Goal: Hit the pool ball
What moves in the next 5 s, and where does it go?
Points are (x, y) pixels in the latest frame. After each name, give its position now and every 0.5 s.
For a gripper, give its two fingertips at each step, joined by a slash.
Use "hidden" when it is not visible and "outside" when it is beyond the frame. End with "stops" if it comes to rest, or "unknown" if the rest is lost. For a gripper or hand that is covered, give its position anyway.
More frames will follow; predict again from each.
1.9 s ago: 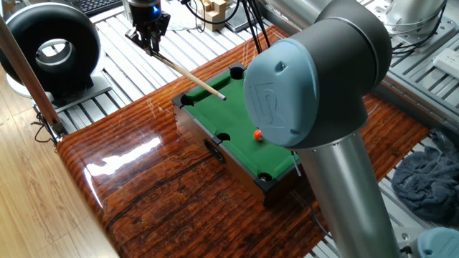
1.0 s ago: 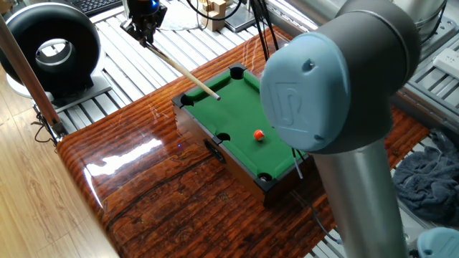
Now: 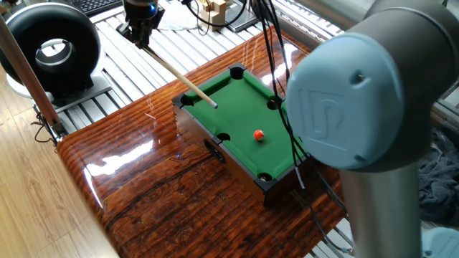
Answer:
wooden pool cue: (167, 67) (169, 72) (174, 74) (180, 79) (182, 82) (183, 87) (186, 90) (190, 92) stops
gripper: (142, 46)/(142, 46) (143, 50)/(143, 49) (147, 53)/(147, 53) (152, 59)/(152, 58) (153, 62)/(154, 62) (154, 68)/(155, 67) (157, 72)/(157, 72) (159, 74)/(160, 74) stops

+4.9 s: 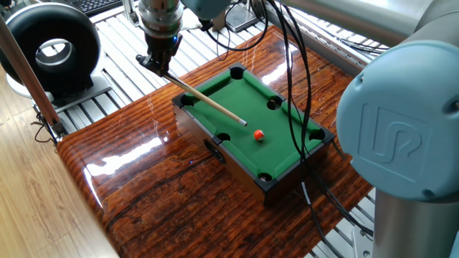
wooden pool cue: (191, 90) (191, 90) (196, 90) (194, 88) (191, 87) (190, 89) (192, 91) (195, 93) (201, 95) (211, 102) (211, 108)
orange and white pool ball: (259, 135) (259, 135) (259, 135) (259, 135) (259, 135) (259, 135) (259, 135) (259, 135) (260, 135) (270, 140) (274, 140)
gripper: (162, 73)/(162, 73) (162, 73)/(162, 73) (167, 72)/(167, 72) (166, 69)/(166, 69) (163, 66)/(163, 66) (162, 68)/(162, 68) (164, 71)/(164, 70) (167, 72)/(167, 72) (171, 74)/(172, 74) (181, 82)/(182, 82) (183, 87)/(183, 87)

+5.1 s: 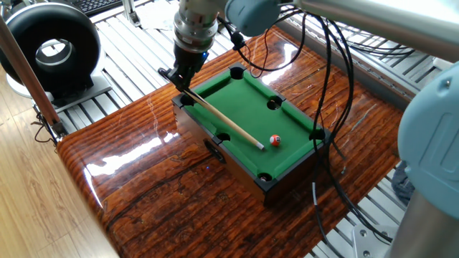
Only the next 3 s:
gripper: (182, 87)/(183, 87) (182, 89)/(182, 89) (183, 89)/(183, 89) (182, 90)/(185, 88) (180, 92)/(190, 85) (180, 93)/(192, 84) (179, 87)/(190, 80)

